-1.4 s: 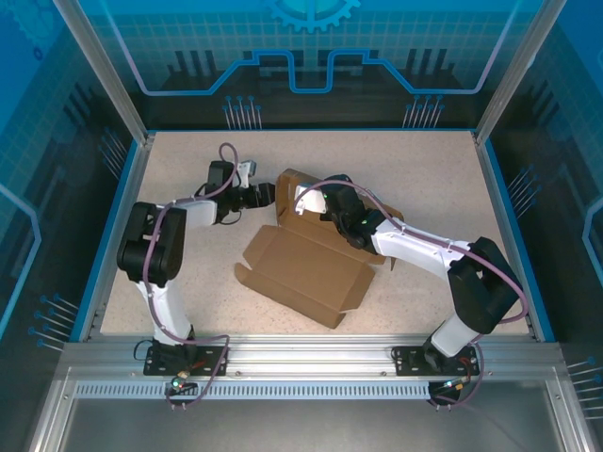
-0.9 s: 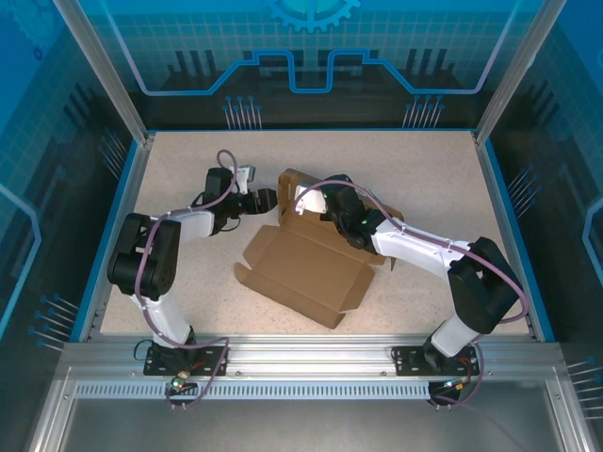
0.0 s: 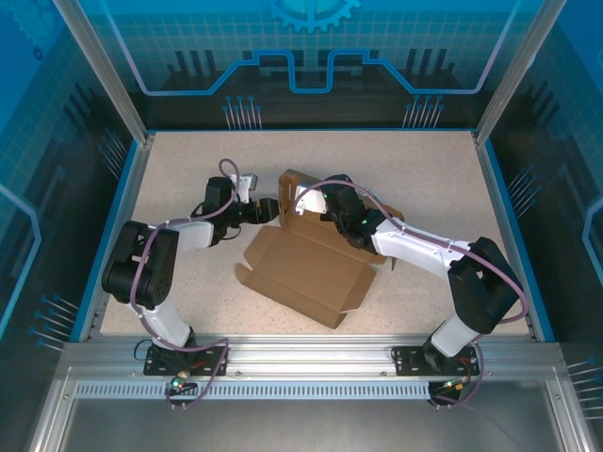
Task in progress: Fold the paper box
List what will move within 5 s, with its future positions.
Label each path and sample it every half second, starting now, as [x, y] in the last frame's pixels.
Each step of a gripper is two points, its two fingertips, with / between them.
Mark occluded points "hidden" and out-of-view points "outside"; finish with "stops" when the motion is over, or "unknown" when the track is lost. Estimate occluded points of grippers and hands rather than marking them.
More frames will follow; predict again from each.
brown cardboard box: [317, 246] [316, 245] [315, 245] [314, 245] [311, 244] [309, 243] [308, 241] [312, 241] [316, 253] [318, 262] [317, 262]
robot's left gripper: [262, 205]/[279, 206] [268, 199]/[285, 202] [272, 193]/[289, 197] [273, 191]/[287, 194] [276, 189]/[284, 191] [276, 186]/[282, 186] [273, 184]/[280, 185] [276, 184]/[286, 186] [269, 193]/[284, 197] [264, 207]/[280, 211] [265, 208]/[282, 213]
robot's right gripper: [327, 186]/[327, 186] [328, 187]/[328, 187] [326, 187]/[326, 187] [324, 188]/[324, 188] [323, 190]/[323, 190] [323, 190]/[323, 190] [322, 189]/[322, 189] [327, 190]/[327, 190] [328, 194]/[328, 194] stops

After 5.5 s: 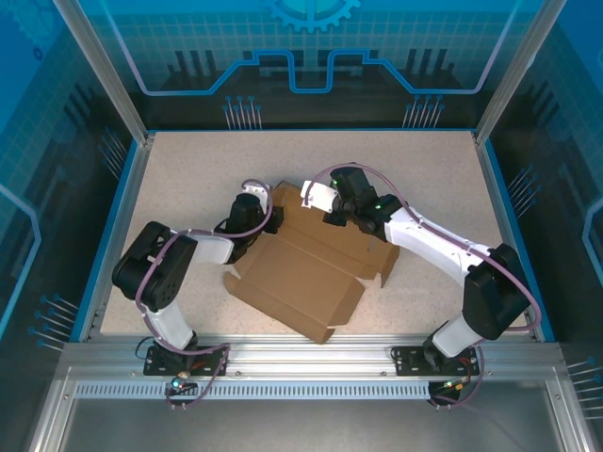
robot's right gripper: [325, 199]/[325, 199] [325, 197]/[325, 197] [327, 196]/[327, 196] [327, 196]/[327, 196] [327, 196]/[327, 196] [325, 200]/[328, 192] [304, 193]/[314, 174] [296, 171]/[310, 158] [291, 182]/[303, 172] stops

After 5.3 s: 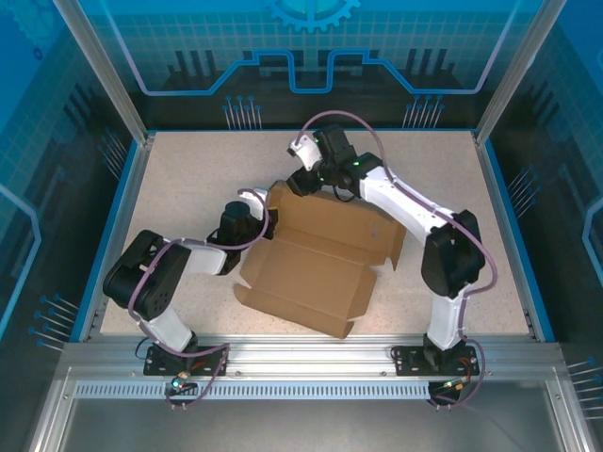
brown cardboard box: [318, 257] [309, 244] stops
robot's left gripper: [274, 208]/[276, 209] [256, 202]/[259, 203] [253, 204]/[256, 204] stops
robot's right gripper: [291, 182]/[305, 169] [332, 185]/[353, 171] [343, 196]/[364, 188] [338, 202]/[357, 199] [334, 195]/[350, 195] [339, 201]/[357, 200] [353, 237]/[373, 235] [349, 238]/[370, 238] [339, 230]/[359, 229] [330, 232]/[347, 230] [336, 228]/[355, 222]

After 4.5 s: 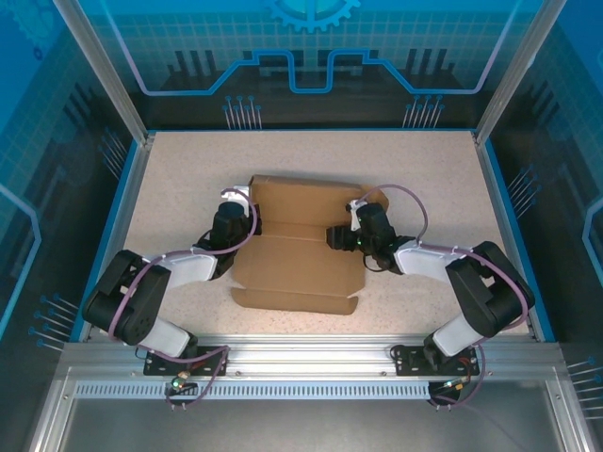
robot's right gripper: [330, 232]/[347, 230] [336, 228]/[356, 222] [354, 218]/[375, 209] [404, 203]/[427, 203] [389, 219]/[408, 222] [372, 222]/[388, 222] [363, 217]/[376, 215] [357, 211]/[368, 207] [351, 208]/[360, 204] [352, 204]/[362, 200] [352, 202]/[364, 198]

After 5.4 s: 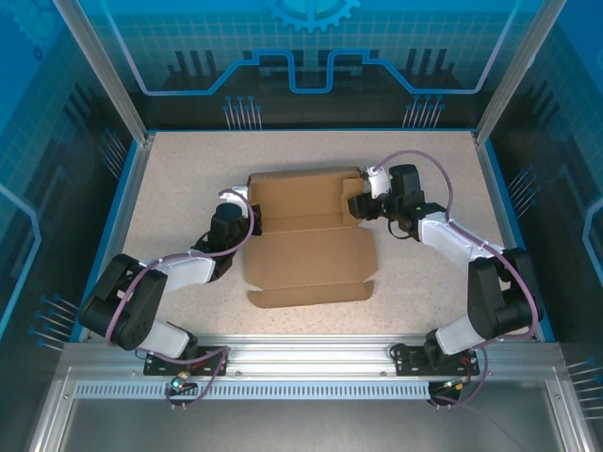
brown cardboard box: [308, 237] [309, 237] [310, 236] [312, 236] [314, 237] [316, 238] [312, 240] [308, 244] [308, 249] [309, 253] [310, 255]
robot's left gripper: [252, 205]/[256, 205] [252, 204]/[256, 205] [253, 204]/[257, 205] [253, 204]/[257, 205] [256, 205]/[259, 206] [257, 205]/[260, 206] [257, 205]/[260, 206] [256, 206]/[259, 206] [256, 204]/[259, 204] [263, 208]/[266, 208] [265, 209]/[269, 209]
robot's right gripper: [349, 202]/[361, 197] [348, 199]/[360, 195] [352, 197]/[362, 194] [354, 190]/[365, 188] [361, 194]/[371, 192] [362, 194]/[371, 192] [360, 194]/[373, 191] [346, 194]/[368, 187] [343, 179]/[363, 164] [321, 193]/[333, 176] [320, 193]/[325, 185]

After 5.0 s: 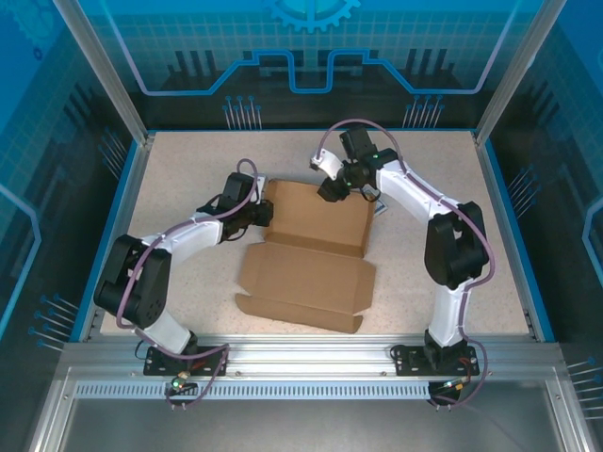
brown cardboard box: [310, 255] [307, 255] [297, 242] [292, 228] [290, 222] [291, 221] [292, 221] [289, 220] [281, 214] [277, 210] [277, 210]
robot's left gripper: [265, 209]/[269, 209] [259, 206]/[276, 208] [229, 189]/[255, 190] [193, 205]/[224, 199] [198, 218]/[225, 210] [224, 220]/[236, 215] [226, 217]/[231, 216] [222, 199]/[223, 199] [221, 188]/[221, 188] [215, 175]/[216, 175] [218, 177]/[219, 177]
robot's right gripper: [320, 193]/[325, 185] [322, 195]/[327, 189] [331, 197]/[337, 194] [333, 195]/[339, 194] [332, 194]/[338, 194] [332, 193]/[338, 193] [331, 197]/[341, 196] [332, 177]/[348, 175] [348, 173]/[366, 170] [360, 195]/[380, 189] [358, 205]/[379, 197]

